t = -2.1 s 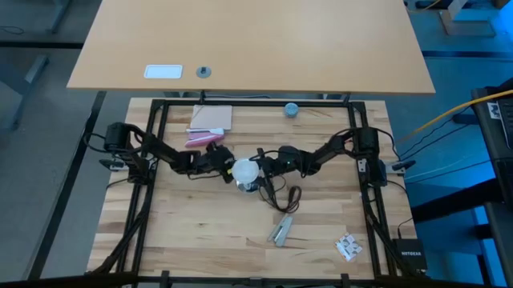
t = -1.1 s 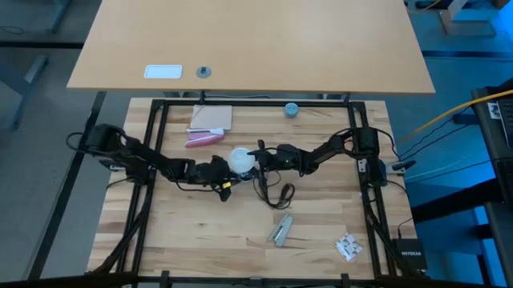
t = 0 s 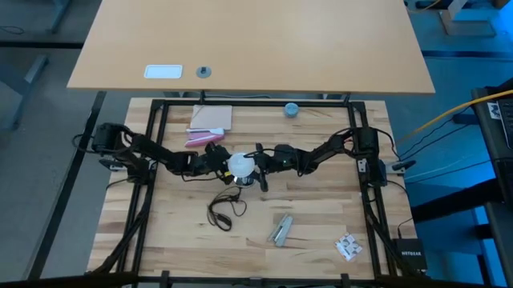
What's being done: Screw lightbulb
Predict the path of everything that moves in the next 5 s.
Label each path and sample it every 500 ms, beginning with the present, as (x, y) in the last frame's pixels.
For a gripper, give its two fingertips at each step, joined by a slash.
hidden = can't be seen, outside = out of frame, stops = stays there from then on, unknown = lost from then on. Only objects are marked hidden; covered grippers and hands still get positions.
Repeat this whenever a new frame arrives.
bundled black power cord: (225, 209) (225, 209) (223, 205) (217, 186) (212, 165) (214, 163) (215, 161) (217, 160) (221, 155) (224, 152) (224, 152)
robot's left gripper: (234, 157)/(237, 161) (229, 171)/(231, 176) (228, 190)/(230, 194) (224, 170)/(227, 174) (222, 146)/(225, 150) (229, 147)/(232, 151) (223, 173)/(224, 178) (235, 185)/(236, 190) (234, 169)/(237, 173) (233, 155)/(235, 159) (229, 168)/(230, 173)

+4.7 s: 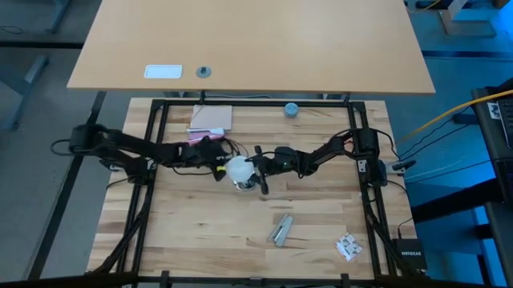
bundled black power cord: (224, 152) (224, 152) (222, 154) (220, 155) (219, 155) (216, 155) (216, 155) (234, 154) (255, 153) (260, 153) (266, 155)
robot's left gripper: (229, 154)/(231, 158) (231, 174)/(232, 179) (242, 177)/(244, 182) (241, 181)/(242, 186) (225, 176)/(225, 178) (231, 181)/(231, 182) (237, 179)/(237, 181) (232, 175)/(233, 177) (228, 161)/(229, 162) (230, 189)/(230, 189) (235, 191)/(235, 191)
robot's right gripper: (240, 179)/(239, 171) (239, 175)/(238, 167) (239, 175)/(239, 167) (239, 176)/(239, 167) (239, 175)/(238, 167) (237, 170)/(237, 161) (233, 168)/(233, 159) (236, 179)/(235, 171) (238, 188)/(236, 179) (236, 181)/(235, 173) (235, 178)/(234, 170)

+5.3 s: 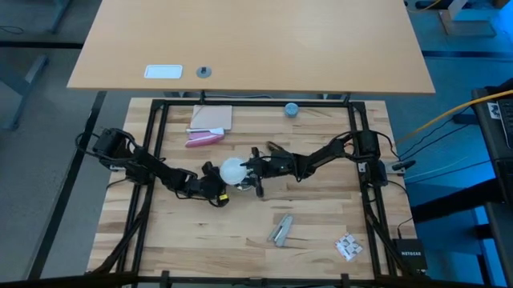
white lightbulb: (233, 171) (236, 173) (236, 165) (236, 159) (236, 158) (235, 160) (236, 157) (236, 150) (234, 146) (233, 143) (235, 140)
round chrome lamp base: (242, 179) (241, 182) (241, 173) (239, 169) (238, 168) (239, 169) (239, 167) (238, 161) (236, 156) (235, 153) (235, 151)
bundled black power cord: (273, 158) (279, 195) (275, 195) (273, 194) (271, 195) (265, 197) (256, 202) (254, 198) (252, 196) (250, 194) (248, 192)
robot's left gripper: (232, 181)/(232, 181) (230, 169)/(230, 169) (231, 177)/(231, 178) (236, 180)/(236, 181) (239, 177)/(239, 177) (233, 158)/(233, 158) (234, 160)/(234, 160) (240, 179)/(240, 180) (239, 177)/(243, 181) (239, 171)/(243, 175) (240, 171)/(245, 174)
robot's right gripper: (235, 180)/(234, 172) (236, 183)/(235, 174) (235, 171)/(236, 163) (234, 166)/(235, 158) (234, 165)/(236, 157) (234, 174)/(234, 165) (234, 165)/(236, 157) (236, 156)/(240, 148) (229, 151)/(233, 143) (230, 148)/(234, 140) (231, 144)/(235, 136)

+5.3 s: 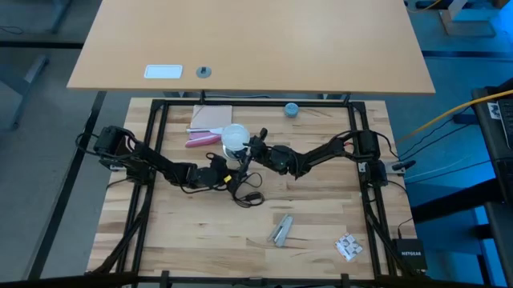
white lightbulb: (236, 138) (235, 147) (234, 157) (232, 167) (236, 174) (235, 175) (234, 178) (232, 169) (235, 154) (241, 140) (243, 143)
round chrome lamp base: (235, 150) (235, 159) (235, 168) (236, 178) (234, 185) (237, 182) (233, 172) (233, 168) (234, 165) stops
bundled black power cord: (247, 190) (235, 193) (222, 196) (210, 198) (204, 182) (211, 171) (215, 162) (207, 167) (204, 169) stops
robot's left gripper: (241, 172)/(244, 174) (242, 179)/(242, 179) (235, 189)/(235, 189) (221, 191)/(221, 191) (216, 166)/(216, 166) (229, 160)/(229, 160) (228, 151)/(228, 151) (214, 156)/(214, 157) (210, 160)/(212, 162) stops
robot's right gripper: (231, 144)/(235, 136) (230, 150)/(234, 143) (231, 168)/(233, 160) (233, 179)/(232, 171) (234, 187)/(232, 179) (233, 188)/(231, 180) (232, 187)/(230, 179) (229, 181)/(228, 172) (230, 158)/(230, 149) (243, 147)/(244, 139) (249, 149)/(250, 141)

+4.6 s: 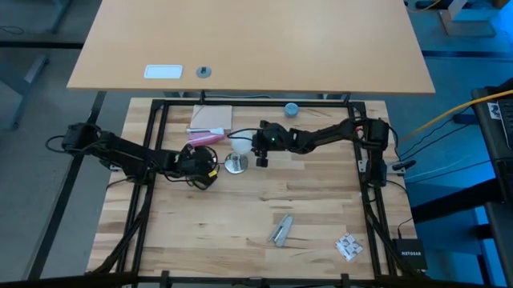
robot's left gripper: (210, 159)/(214, 163) (211, 159)/(214, 163) (211, 159)/(214, 163) (211, 157)/(215, 161) (197, 136)/(199, 141) (171, 124)/(172, 128) (193, 147)/(194, 153) (197, 152)/(198, 158) stops
robot's right gripper: (246, 148)/(247, 140) (250, 149)/(250, 142) (252, 152)/(254, 143) (253, 151)/(255, 139) (271, 134)/(272, 120) (294, 129)/(295, 114) (290, 157)/(290, 143) (294, 165)/(293, 151) (299, 170)/(298, 157) (300, 166)/(300, 153) (304, 164)/(305, 151)

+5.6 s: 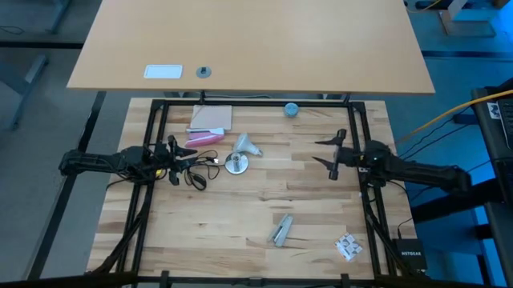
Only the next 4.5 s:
robot's right gripper: (311, 157)/(314, 144) (315, 155)/(319, 141) (319, 153)/(323, 139) (320, 153)/(324, 139) (316, 157)/(319, 144) stops

